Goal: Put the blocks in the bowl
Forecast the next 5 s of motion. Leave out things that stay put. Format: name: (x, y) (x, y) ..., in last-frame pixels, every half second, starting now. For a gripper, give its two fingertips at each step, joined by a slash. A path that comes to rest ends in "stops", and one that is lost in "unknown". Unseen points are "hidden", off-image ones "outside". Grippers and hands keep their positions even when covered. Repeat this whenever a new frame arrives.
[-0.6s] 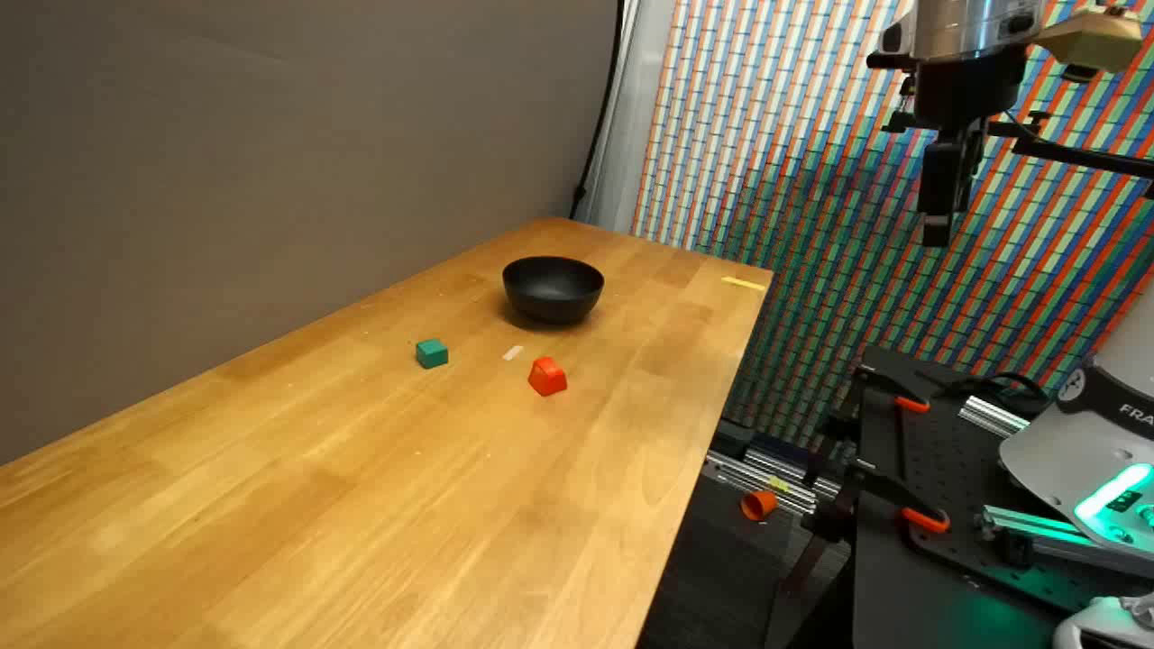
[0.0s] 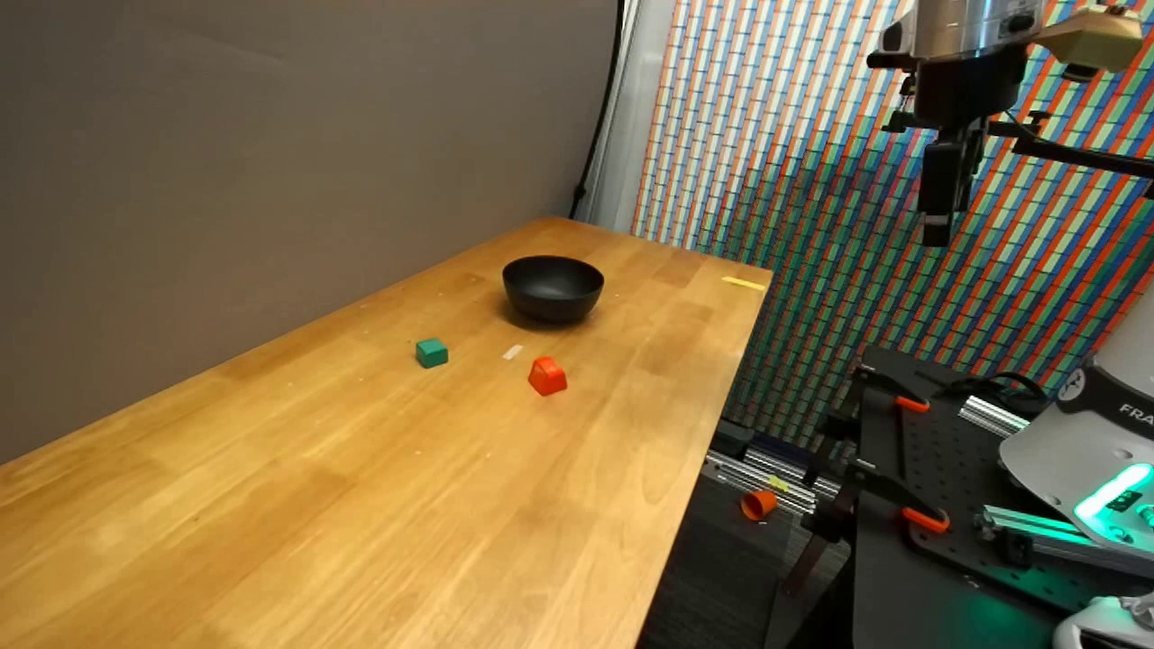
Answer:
red block: (548, 377) (548, 377) (548, 377) (548, 377) (543, 379) (534, 378) (548, 366) (583, 301) (593, 269) (561, 296) (552, 294)
gripper: (951, 209)/(933, 242) (836, 245)/(796, 269) (734, 298)/(683, 316) (638, 332)/(584, 347) (589, 361)/(533, 374) (571, 373)/(515, 387) (556, 373)/(533, 380) (593, 304)/(571, 309) (602, 270)/(581, 274) (596, 261)/(556, 268) (572, 308)/(513, 318)

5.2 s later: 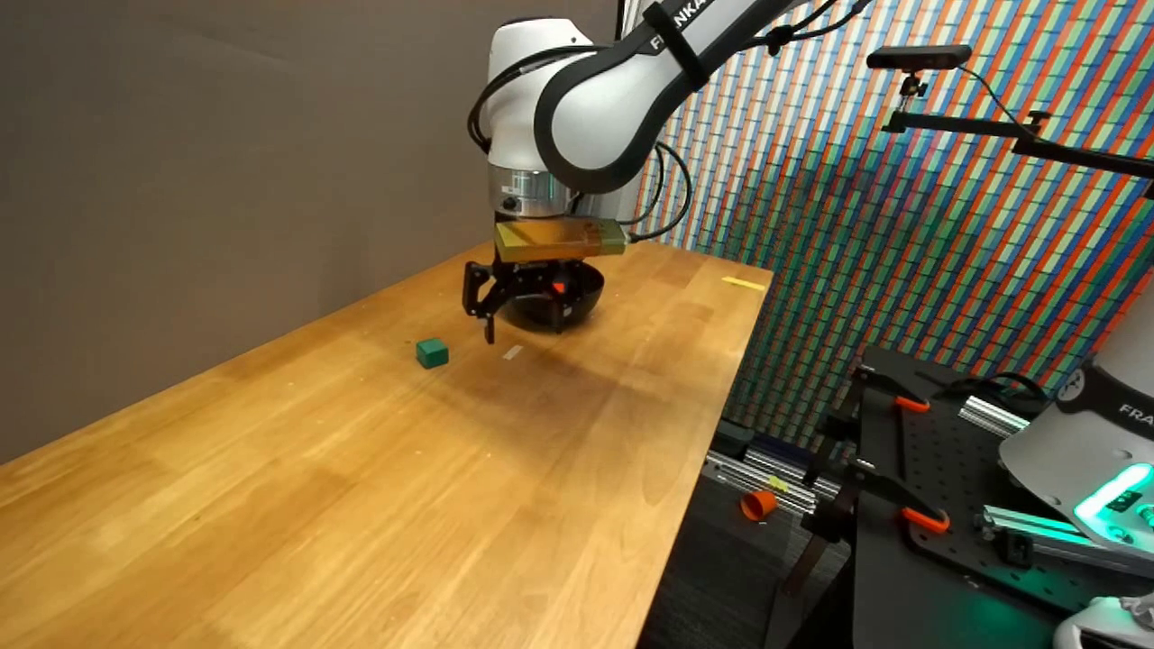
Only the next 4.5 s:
green block: (431, 353) (431, 353) (431, 353) (431, 353) (437, 349) (440, 327) (449, 289) (490, 235) (554, 264) (555, 295)
gripper: (555, 329)/(493, 339) (533, 351)/(479, 370) (505, 356)/(457, 381) (474, 339)/(427, 365) (466, 342)/(424, 363) (459, 338)/(437, 348) (456, 289)/(434, 299) (504, 233)/(482, 242) (570, 231)/(545, 242) (615, 236)/(563, 259)

